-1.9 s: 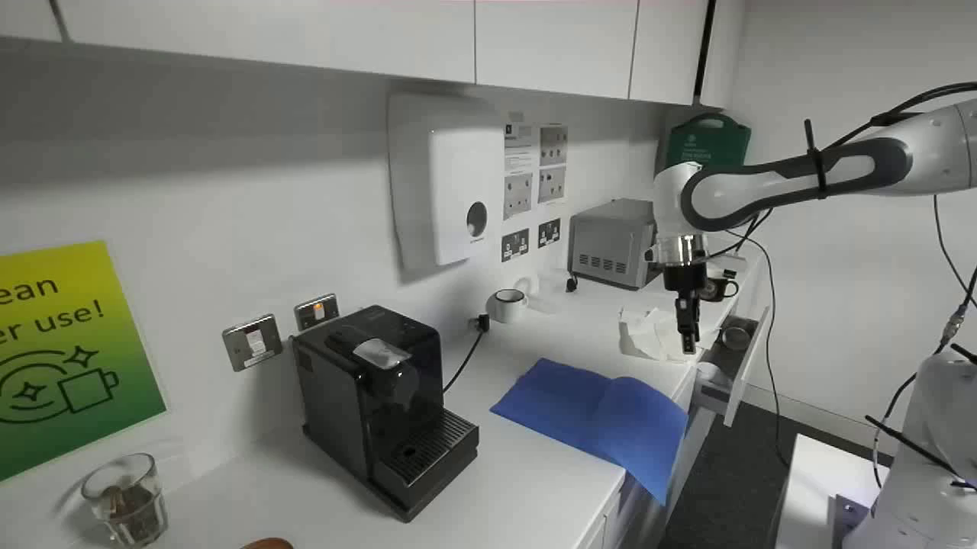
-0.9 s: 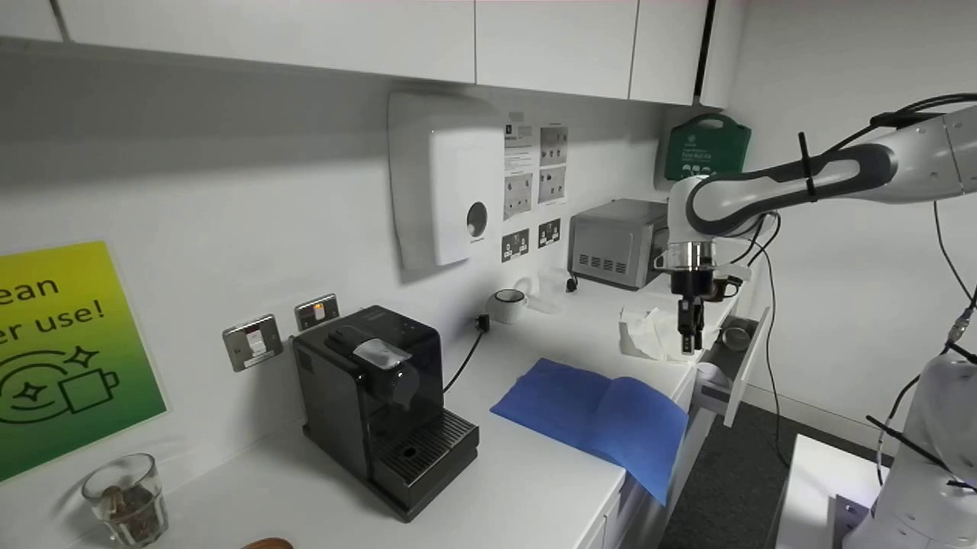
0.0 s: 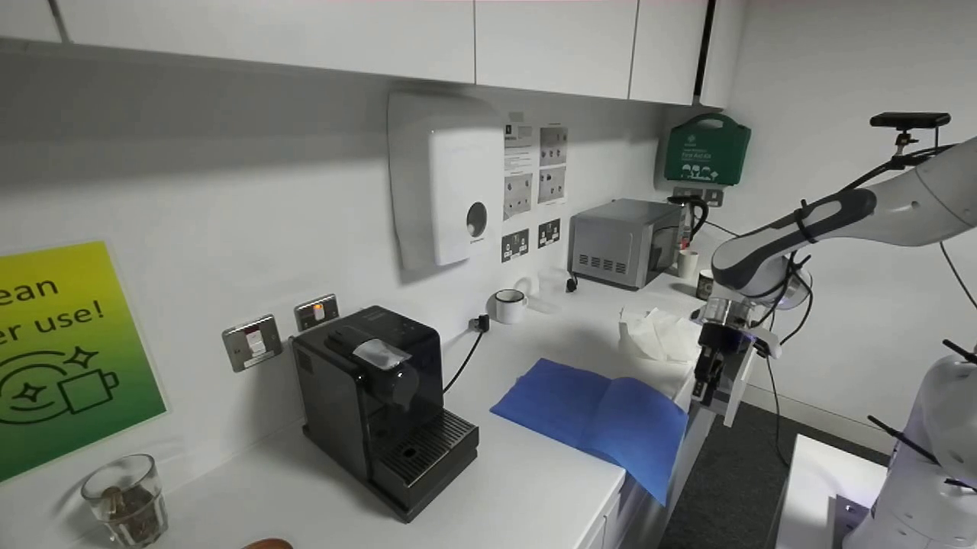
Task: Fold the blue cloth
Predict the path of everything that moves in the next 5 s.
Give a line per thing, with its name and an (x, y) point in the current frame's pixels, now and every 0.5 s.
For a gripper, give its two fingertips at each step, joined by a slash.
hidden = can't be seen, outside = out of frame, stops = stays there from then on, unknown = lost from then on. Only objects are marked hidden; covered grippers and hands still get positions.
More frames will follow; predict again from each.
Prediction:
gripper: (705, 405)/(697, 401) (704, 408)/(696, 408) (698, 407)/(693, 408) (691, 410)/(689, 412) (686, 408)/(685, 411) (682, 407)/(682, 410) (681, 409)/(683, 413) (680, 415)/(681, 419) (678, 419)/(679, 420) (683, 415)/(683, 415) (693, 404)/(693, 404)

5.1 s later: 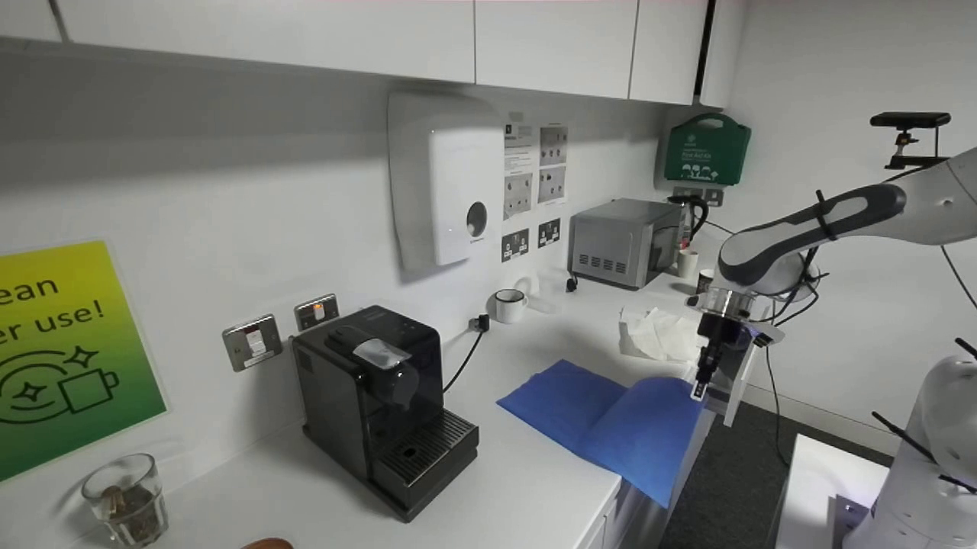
blue cloth: (609, 421) (626, 422) (639, 421) (643, 421) (644, 422) (648, 422) (660, 420) (667, 415) (664, 407) (656, 400) (642, 393)
gripper: (696, 400)/(696, 400) (712, 385)/(712, 385) (720, 370)/(720, 369) (720, 362)/(720, 362) (715, 356)/(715, 356) (710, 353)/(709, 352) (713, 340)/(713, 340) (703, 330)/(702, 330) (693, 322)/(693, 322) (676, 315)/(675, 314) (663, 310)/(663, 310)

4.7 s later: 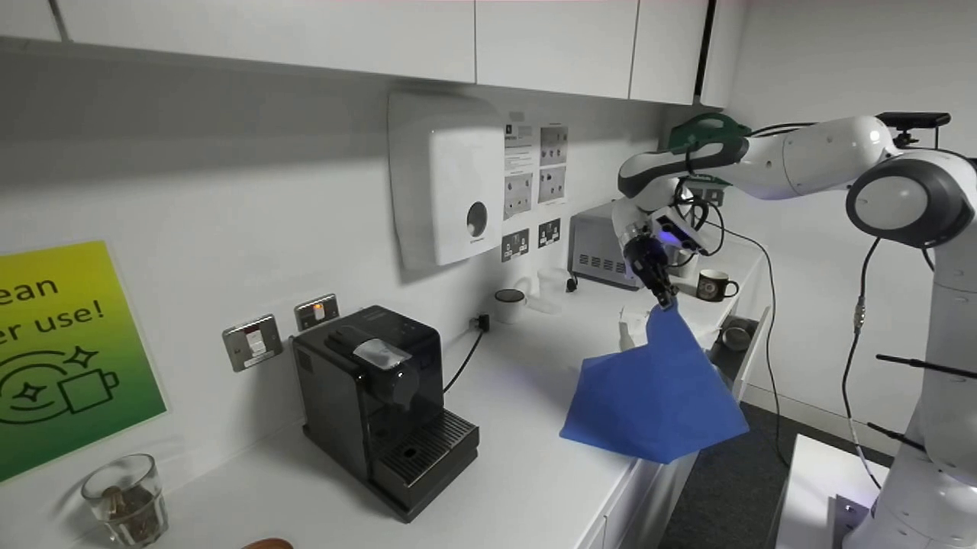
blue cloth: (650, 396) (635, 391) (623, 387) (615, 386) (608, 385) (600, 385) (596, 384) stops
gripper: (669, 312)/(669, 312) (657, 309)/(657, 308) (644, 306)/(643, 306) (634, 304)/(634, 304) (626, 302)/(625, 302) (616, 304)/(616, 304) stops

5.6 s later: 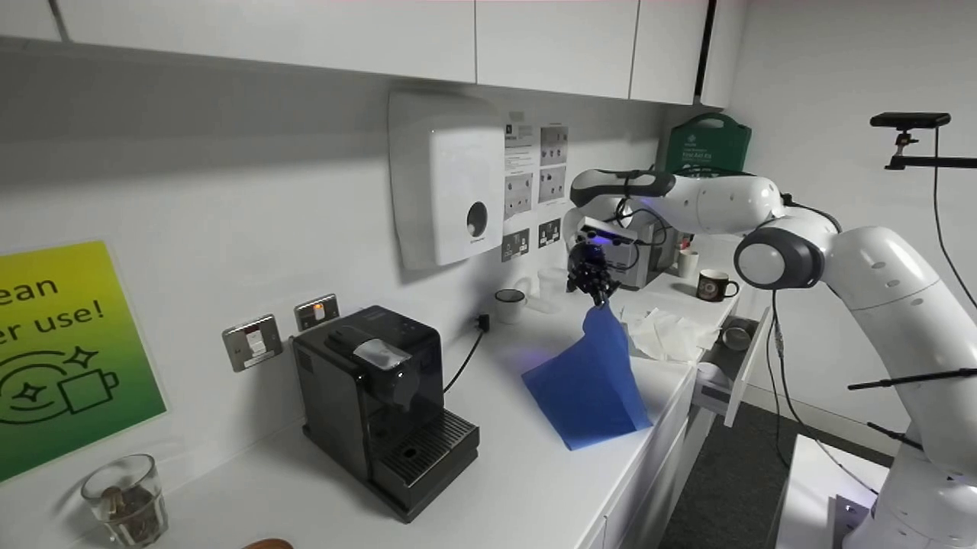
blue cloth: (589, 387) (587, 390) (586, 392) (578, 395) (576, 401) stops
gripper: (603, 310)/(603, 310) (594, 314)/(593, 314) (584, 319)/(584, 319) (576, 317)/(576, 317) (575, 318)/(569, 318) (586, 319)/(557, 318) (590, 312)/(551, 309) (600, 302)/(565, 304) (608, 303)/(579, 310) (605, 297)/(584, 307) (584, 293)/(565, 303)

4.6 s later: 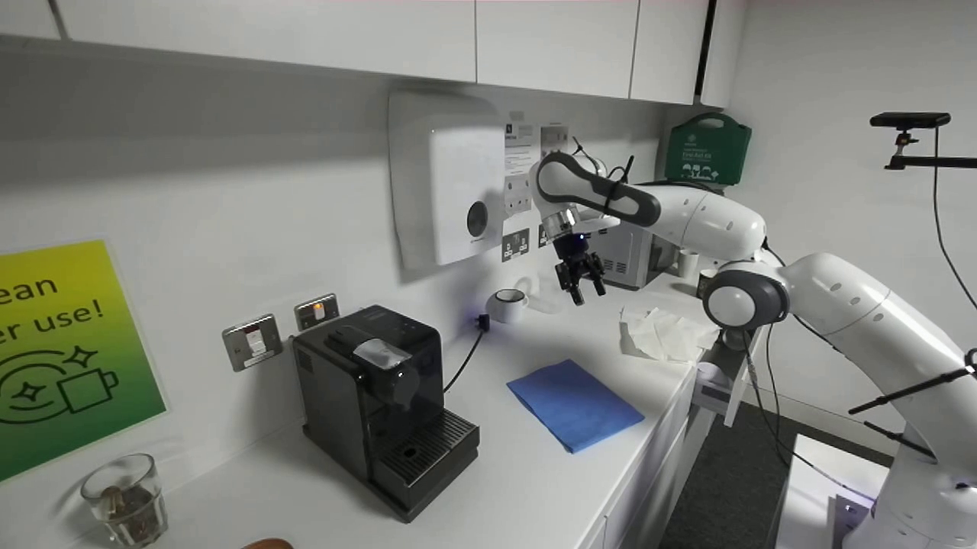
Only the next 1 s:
gripper: (602, 296)/(582, 307) (580, 292)/(561, 301) (576, 290)/(557, 299)

